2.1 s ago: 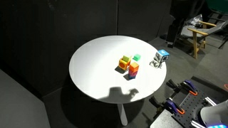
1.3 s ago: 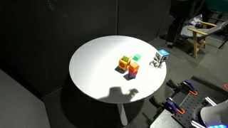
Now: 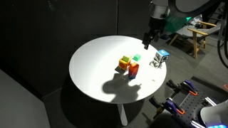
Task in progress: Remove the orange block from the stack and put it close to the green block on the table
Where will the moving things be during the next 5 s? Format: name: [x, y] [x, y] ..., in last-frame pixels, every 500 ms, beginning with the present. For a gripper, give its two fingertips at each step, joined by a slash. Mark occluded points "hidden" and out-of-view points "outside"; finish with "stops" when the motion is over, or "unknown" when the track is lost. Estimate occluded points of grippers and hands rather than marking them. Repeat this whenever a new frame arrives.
black robot gripper: [146, 49]/[156, 42] [143, 53]/[153, 46] [141, 55]/[151, 48] [140, 57]/[149, 50] [137, 59]/[147, 52] [134, 63]/[143, 57] [131, 64]/[141, 59] [130, 64]/[140, 60] [130, 65]/[138, 61] [130, 66]/[138, 62] [131, 67]/[137, 64]

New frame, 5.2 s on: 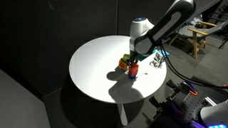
orange block: [134, 68] [135, 65] [137, 64] [140, 62] [143, 61] [141, 58] [139, 56] [138, 55] [137, 55] [136, 56] [135, 58]
black robot gripper: [131, 67]/[136, 64] [132, 65]/[138, 62] [134, 63]/[140, 60] [137, 62]/[143, 59] [140, 60]/[145, 57] [138, 58]/[144, 55] [136, 55]/[142, 53] [135, 54]/[141, 52] [134, 54]/[140, 52] [133, 55]/[138, 53] [132, 56]/[138, 55]

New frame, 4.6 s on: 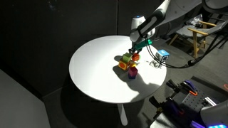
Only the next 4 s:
black robot gripper: [133, 55]/[138, 54] [132, 57]/[138, 55] [130, 57]/[139, 55] [130, 56]/[140, 54] [130, 56]/[140, 53] [133, 54]/[142, 51] [135, 54]/[144, 50] [136, 56]/[146, 51] [135, 58]/[144, 53]

